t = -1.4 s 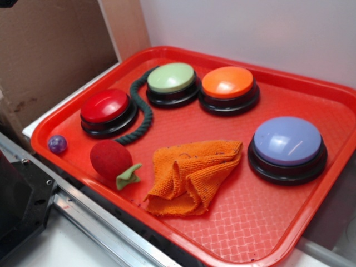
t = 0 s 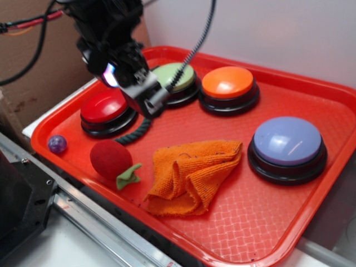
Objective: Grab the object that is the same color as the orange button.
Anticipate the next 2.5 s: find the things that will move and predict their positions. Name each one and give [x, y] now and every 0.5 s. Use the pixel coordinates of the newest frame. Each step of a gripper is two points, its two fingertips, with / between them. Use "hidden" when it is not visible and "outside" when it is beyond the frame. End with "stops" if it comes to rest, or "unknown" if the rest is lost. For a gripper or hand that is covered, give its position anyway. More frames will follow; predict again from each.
orange cloth: [190, 175] [190, 175] [190, 175] [190, 176] [185, 165] [179, 151]
black robot gripper: [108, 85]/[150, 116] [146, 138]/[189, 184] [157, 166]/[199, 215] [163, 181]/[196, 216] [161, 169]/[184, 191] [155, 150]/[171, 164]

